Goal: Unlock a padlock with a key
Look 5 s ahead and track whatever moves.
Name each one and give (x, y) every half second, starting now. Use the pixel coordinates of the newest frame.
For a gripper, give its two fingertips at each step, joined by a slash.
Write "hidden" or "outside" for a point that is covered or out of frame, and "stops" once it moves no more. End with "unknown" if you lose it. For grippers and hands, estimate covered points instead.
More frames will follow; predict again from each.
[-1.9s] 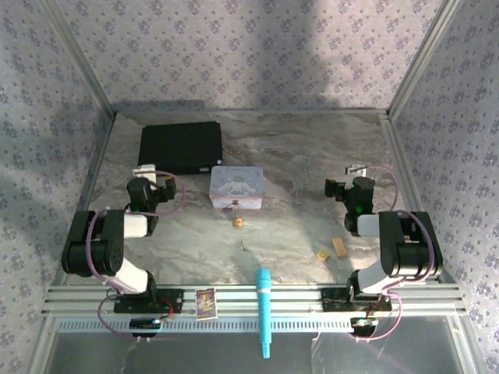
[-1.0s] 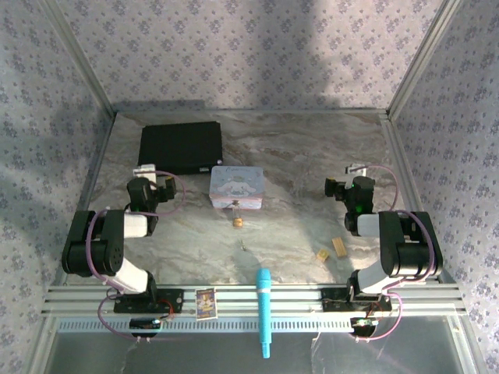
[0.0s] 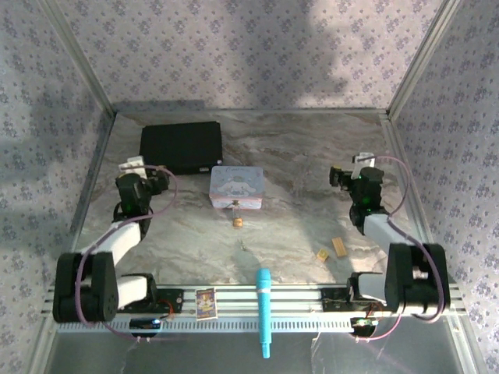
left gripper: (164, 168)/(165, 178) (183, 179)/(185, 189) (203, 191)/(205, 200) (222, 203)/(225, 211) (221, 204)/(225, 213) (221, 207)/(225, 216) (224, 212)/(228, 221) (234, 214)/(238, 223) (246, 215)/(249, 222) stops
right gripper: (334, 167)/(332, 178) (302, 191)/(303, 203) (270, 216)/(273, 227) (239, 240)/(243, 251) (240, 243)/(245, 253) (241, 245)/(245, 251) (244, 245)/(246, 250) (245, 240)/(248, 245) (247, 235)/(249, 240) (249, 232)/(251, 237) (252, 229)/(254, 234)

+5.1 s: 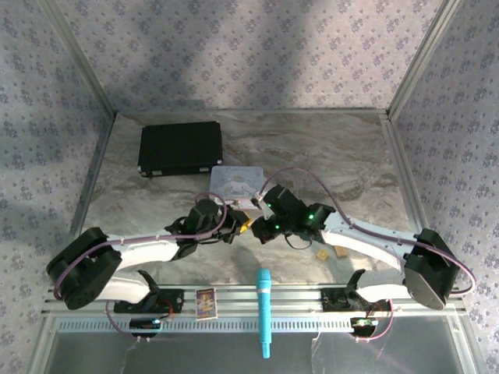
small silver key: hidden (245, 215) (237, 205) (233, 203) (230, 201) (230, 204) (235, 205) (245, 209) (256, 215) (257, 216) (257, 219)
left gripper: (247, 213)/(251, 222) (240, 199)/(244, 204) (237, 192)/(241, 196) (234, 189)/(239, 194) (232, 187)/(236, 191) (232, 187)/(236, 191) (233, 186)/(237, 190) (234, 191)/(238, 198) (237, 205)/(240, 214) (240, 213)/(242, 223) (238, 216)/(242, 224)
right gripper: (253, 228)/(254, 233) (247, 214)/(248, 218) (239, 203)/(239, 207) (235, 202)/(235, 206) (232, 200)/(232, 204) (232, 204)/(232, 207) (237, 204)/(238, 207) (247, 208)/(248, 211) (258, 213)/(258, 217) (259, 214)/(260, 217) (259, 218)/(260, 221)

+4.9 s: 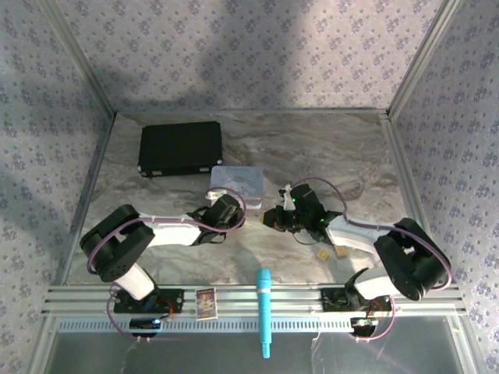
left gripper: (238, 215)/(242, 224) (240, 215)/(244, 223) (243, 208)/(246, 215) (244, 205)/(248, 212) (246, 202)/(251, 208) (247, 202)/(252, 208) (248, 202)/(253, 208) (248, 202)/(253, 208) (250, 202)/(254, 208) stops

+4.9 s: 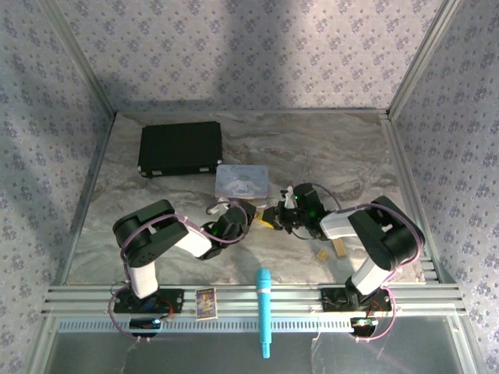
small silver key: (258, 216) (260, 219) (260, 222) (260, 224) (261, 225) (262, 226) (262, 227) (262, 227) (262, 227) (260, 231) (258, 235)
brass padlock: (253, 213) (255, 216) (255, 218) (255, 220) (255, 221) (255, 222) (256, 222) (255, 222) (255, 223) (253, 225) (252, 228)
blue and pink tin box: (242, 185) (249, 190) (250, 191) (250, 193) (250, 193) (250, 193) (250, 193) (250, 194) (250, 194) stops
left gripper: (252, 203)/(257, 209) (257, 207)/(261, 213) (256, 209)/(260, 215) (255, 211)/(259, 217) (255, 211)/(259, 217) (255, 211)/(259, 217) (255, 211)/(259, 217) (255, 211)/(259, 217) (254, 212)/(258, 218) (254, 216)/(257, 222) (254, 220)/(257, 227)
right gripper: (260, 215)/(258, 218) (261, 216)/(261, 222) (261, 220)/(261, 226) (261, 224)/(260, 229) (262, 225)/(261, 230) (262, 225)/(262, 230) (263, 225)/(264, 230) (263, 224)/(264, 230) (262, 221)/(264, 228) (263, 207)/(265, 216) (264, 194)/(266, 205)

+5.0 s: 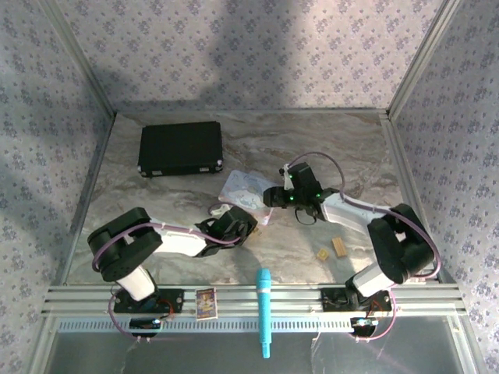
blue and pink tin box: (248, 197) (244, 196) (241, 195) stops
left gripper: (254, 220)/(257, 227) (256, 218)/(257, 225) (258, 216)/(257, 224) (261, 215)/(259, 224) (267, 213)/(263, 223) (272, 216)/(266, 225) (275, 218)/(269, 228) (278, 221)/(271, 230) stops
right gripper: (264, 194)/(266, 205) (262, 192)/(263, 203) (259, 190)/(261, 201) (257, 188)/(259, 199) (256, 188)/(258, 199) (256, 186)/(257, 198) stops

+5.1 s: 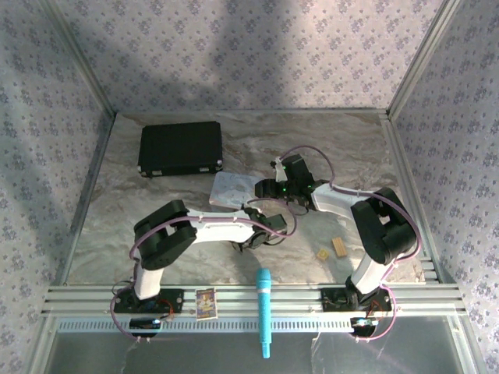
brass padlock: hidden hidden hidden (236, 227) (236, 227) (235, 226) (238, 226) (243, 225) (246, 223) stops
blue and pink tin box: (238, 194) (238, 194) (238, 194) (238, 194) (238, 194) (238, 194) (240, 194) (244, 193) (247, 192) stops
left gripper: (277, 222)/(271, 231) (267, 217)/(271, 227) (241, 208)/(243, 218) (221, 199)/(224, 210) (217, 200)/(221, 210) (217, 201)/(221, 211) (218, 203)/(222, 213) (228, 202)/(229, 214) (238, 202)/(235, 214) (242, 205)/(239, 215) (246, 206)/(242, 215)
right gripper: (256, 183)/(257, 196) (256, 182)/(257, 193) (249, 195)/(252, 207) (239, 218)/(243, 230) (231, 229)/(235, 239) (231, 229)/(235, 236) (236, 230)/(239, 235) (243, 228)/(245, 234) (246, 226)/(248, 232) stops

